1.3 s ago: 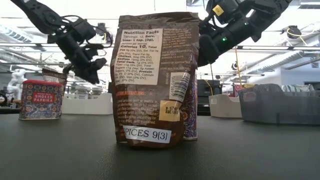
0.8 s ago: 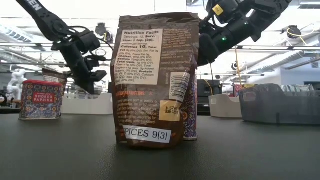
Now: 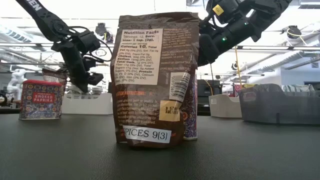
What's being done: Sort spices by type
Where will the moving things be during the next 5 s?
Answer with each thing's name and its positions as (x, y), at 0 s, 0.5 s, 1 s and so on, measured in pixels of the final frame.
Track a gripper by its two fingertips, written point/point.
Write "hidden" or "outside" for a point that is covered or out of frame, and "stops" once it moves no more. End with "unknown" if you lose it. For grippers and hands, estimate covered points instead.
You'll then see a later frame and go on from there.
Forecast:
right gripper: (176, 74)/(179, 75) (178, 72)/(181, 73) (180, 70)/(183, 71) (182, 67)/(185, 69) (183, 67)/(186, 69) stops

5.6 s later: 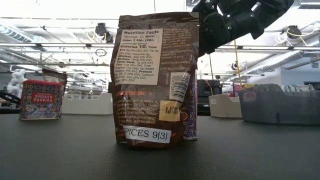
left gripper: outside outside (16, 18)/(23, 18) (33, 26)/(39, 25) outside outside outside outside outside outside outside
right gripper: (185, 67)/(188, 69) (185, 67)/(188, 68) (185, 66)/(188, 67) (185, 66)/(188, 67) (185, 66)/(188, 67) (185, 66)/(188, 67) (185, 66)/(188, 67) (185, 66)/(188, 67) (185, 66)/(188, 67) (185, 66)/(188, 67) (188, 61)/(190, 62)

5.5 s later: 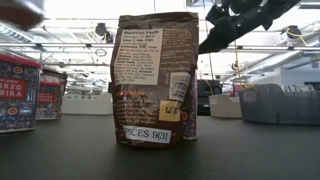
spice jar with white lid: (18, 8) (108, 27) (103, 57) (95, 67) (92, 71) (90, 69) (90, 69) (87, 78) (93, 86) (91, 98) (91, 98)
left gripper: outside (101, 13)/(107, 13) (103, 50)/(102, 48) (94, 60)/(95, 58) (90, 64)/(92, 62) (88, 62)/(90, 60) (86, 61)/(88, 60) (85, 71)/(86, 69) (90, 78)/(91, 76) (90, 91)/(91, 89) (87, 91)/(91, 89)
right gripper: (191, 55)/(194, 55) (211, 76)/(213, 77) (214, 79)/(216, 80) stops

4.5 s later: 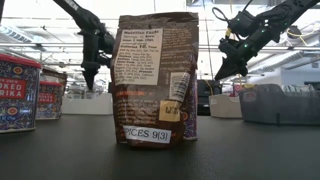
left gripper: (90, 91)/(91, 89) (87, 91)/(91, 89) (85, 86)/(90, 84) (92, 63)/(95, 62) (112, 51)/(114, 49) (120, 56)/(123, 55) (127, 60)/(130, 58) (133, 59)/(136, 57) (139, 58)/(142, 56) (152, 54)/(155, 53) (167, 50)/(171, 48)
right gripper: (214, 79)/(216, 80) (214, 79)/(216, 80) (214, 78)/(215, 79) (213, 76)/(215, 78) (210, 71)/(211, 72) (210, 71)/(211, 72) (209, 70)/(211, 71) (206, 69)/(208, 70) (204, 67)/(206, 68) (205, 68)/(207, 69) (208, 69)/(210, 71)

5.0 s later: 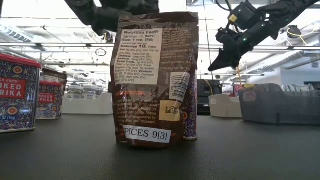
right gripper: (208, 69)/(210, 71) (217, 58)/(218, 60) (223, 61)/(225, 62) (225, 62)/(226, 64) (225, 62)/(226, 64) (225, 62)/(227, 64) (225, 62)/(227, 63) (225, 59)/(227, 61) stops

